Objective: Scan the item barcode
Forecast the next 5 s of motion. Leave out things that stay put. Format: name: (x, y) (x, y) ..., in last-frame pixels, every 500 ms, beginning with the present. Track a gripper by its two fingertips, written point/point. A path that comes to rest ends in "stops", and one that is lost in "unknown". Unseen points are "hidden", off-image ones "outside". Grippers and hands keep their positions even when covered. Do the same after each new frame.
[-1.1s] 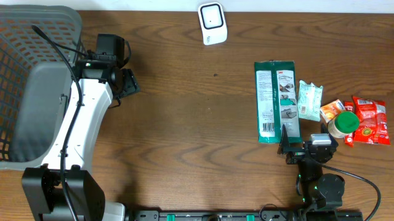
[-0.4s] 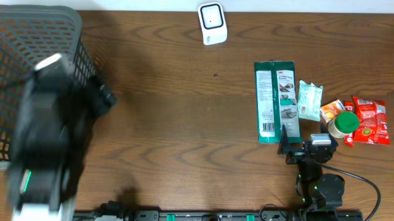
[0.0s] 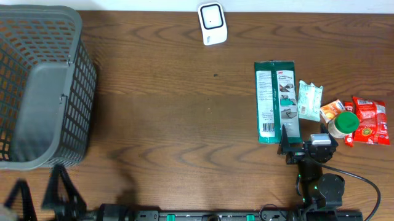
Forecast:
robot's left gripper: (22, 171)/(61, 157) (35, 173)/(70, 163) (58, 123)/(93, 126) (89, 115)/(117, 116) (108, 121)/(133, 121) (115, 122)/(143, 127) stops

